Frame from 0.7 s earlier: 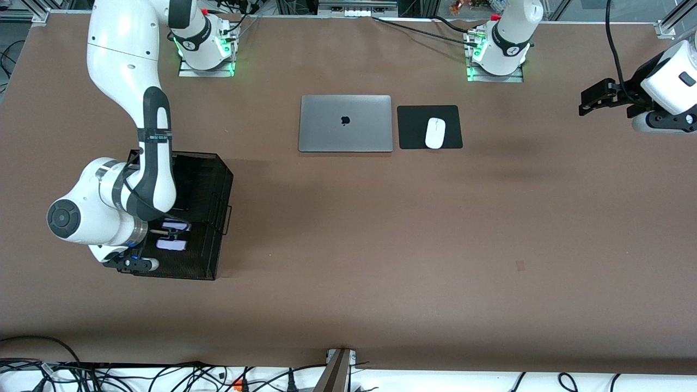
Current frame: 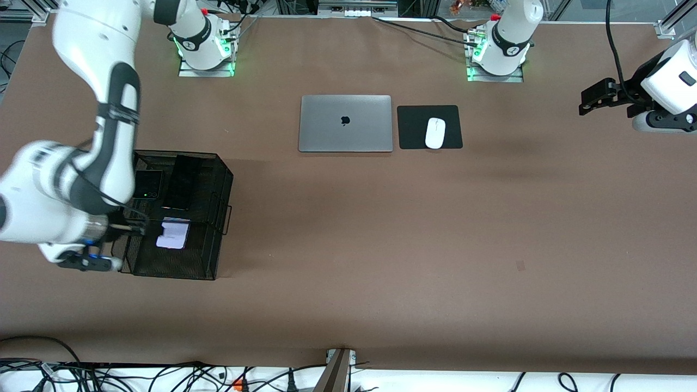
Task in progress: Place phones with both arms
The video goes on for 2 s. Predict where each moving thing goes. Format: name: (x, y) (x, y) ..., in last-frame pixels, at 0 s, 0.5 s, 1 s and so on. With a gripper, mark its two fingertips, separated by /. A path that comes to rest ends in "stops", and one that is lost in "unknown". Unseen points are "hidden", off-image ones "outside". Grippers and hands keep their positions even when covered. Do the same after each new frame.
robot's right gripper: (131, 228)/(162, 231) (74, 175)/(106, 179) (47, 159)/(83, 164) (51, 168)/(88, 170) (37, 165)/(79, 167)

